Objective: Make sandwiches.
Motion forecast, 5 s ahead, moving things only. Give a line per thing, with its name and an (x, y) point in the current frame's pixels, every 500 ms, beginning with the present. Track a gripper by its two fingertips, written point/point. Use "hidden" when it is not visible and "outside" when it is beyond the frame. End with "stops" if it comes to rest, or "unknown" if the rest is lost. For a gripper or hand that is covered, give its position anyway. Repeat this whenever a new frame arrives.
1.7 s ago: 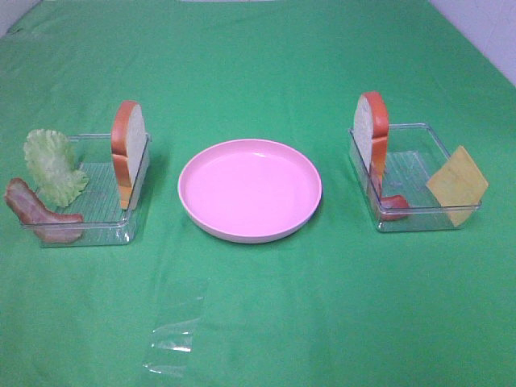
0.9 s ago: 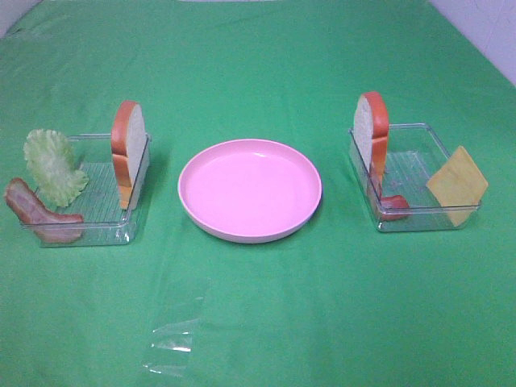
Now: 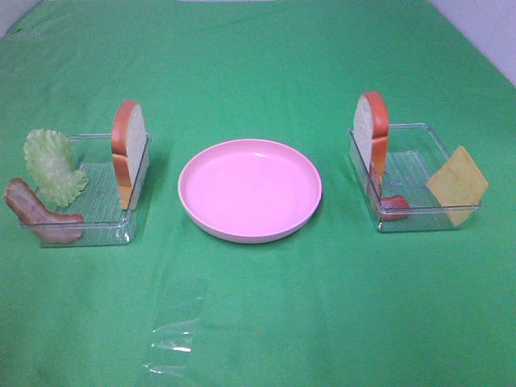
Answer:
bread slice: (128, 154) (128, 154) (128, 154) (128, 154) (128, 154) (127, 155) (123, 155) (113, 115) (104, 75) (210, 112) (276, 162)
left gripper: outside outside outside outside (70, 118)/(148, 126) (90, 145)/(153, 151) (111, 131)/(135, 135) (99, 89)/(125, 93) (87, 47)/(115, 52) (191, 85)/(217, 87) (258, 137)/(284, 140)

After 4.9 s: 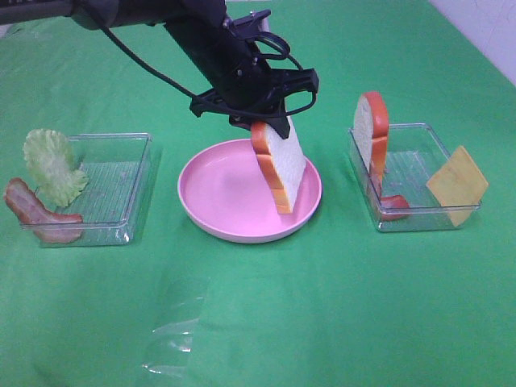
bread slice: (278, 161) (265, 168) (252, 175) (246, 183) (244, 190) stops
left gripper: (261, 136)/(285, 138) (236, 145)/(278, 151) (211, 154)/(271, 164) (190, 118)/(260, 130) (172, 52)/(246, 65) (11, 24)/(73, 37) (0, 73)/(4, 77) (0, 101)/(45, 100) (4, 128)/(63, 122) (11, 158)/(80, 150) (26, 162)/(74, 157)

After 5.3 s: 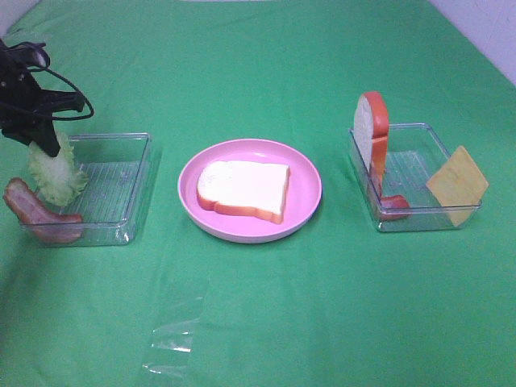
green lettuce leaf: (56, 167) (57, 153) (65, 70) (122, 75) (182, 119) (243, 162) (255, 179) (244, 183) stops
left gripper: (48, 156)/(55, 156) (52, 140)/(58, 141) (61, 56)/(67, 57) (120, 62)/(125, 63) (176, 107)/(182, 109) (233, 153)/(238, 154) (235, 164)/(262, 168) (210, 159)/(269, 166) (179, 115)/(248, 123) (130, 78)/(200, 84) (15, 105)/(76, 107)

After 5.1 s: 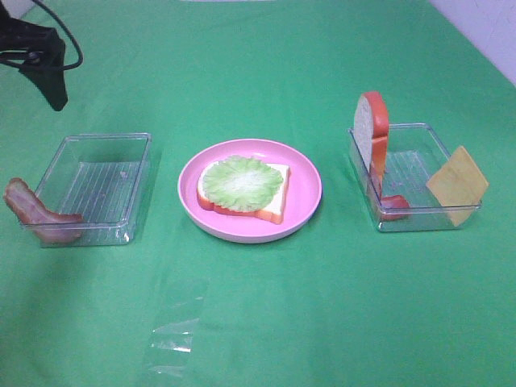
bacon strip: (40, 215) (40, 215) (40, 215) (40, 215) (40, 215) (40, 215) (40, 215) (41, 215) (42, 213) (33, 171) (33, 117)
left gripper: (0, 109)/(59, 110) (0, 144)/(45, 143) (0, 195)/(51, 192) (0, 207)/(54, 203) (0, 215)/(58, 211) (0, 215)/(58, 212) (4, 211)/(42, 211) (18, 209)/(25, 209) (21, 205)/(28, 205) (16, 162)/(22, 163) (11, 107)/(18, 107)

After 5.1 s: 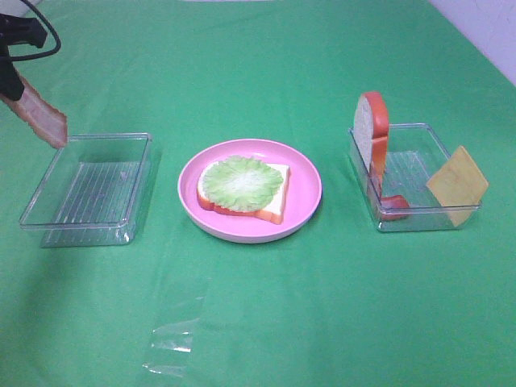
bacon strip: (33, 110) (60, 94) (127, 60) (220, 51) (259, 125) (284, 157) (272, 169) (242, 179) (234, 182) (232, 184) (230, 185)
left gripper: (10, 99)/(17, 100) (41, 84)/(47, 85) (113, 53)/(119, 53) (212, 45)/(218, 43) (258, 118)/(263, 116) (285, 151)/(291, 148) (264, 163)/(270, 162) (219, 174)/(224, 175) (195, 150)/(220, 157) (176, 119)/(226, 131) (148, 85)/(221, 102)

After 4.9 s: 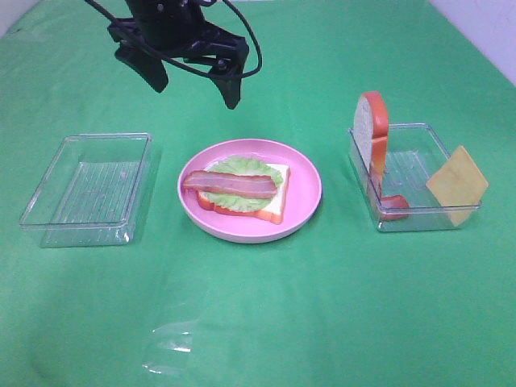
left gripper: (160, 91)/(231, 108) (75, 45)/(155, 61) outside outside outside outside outside outside outside outside outside

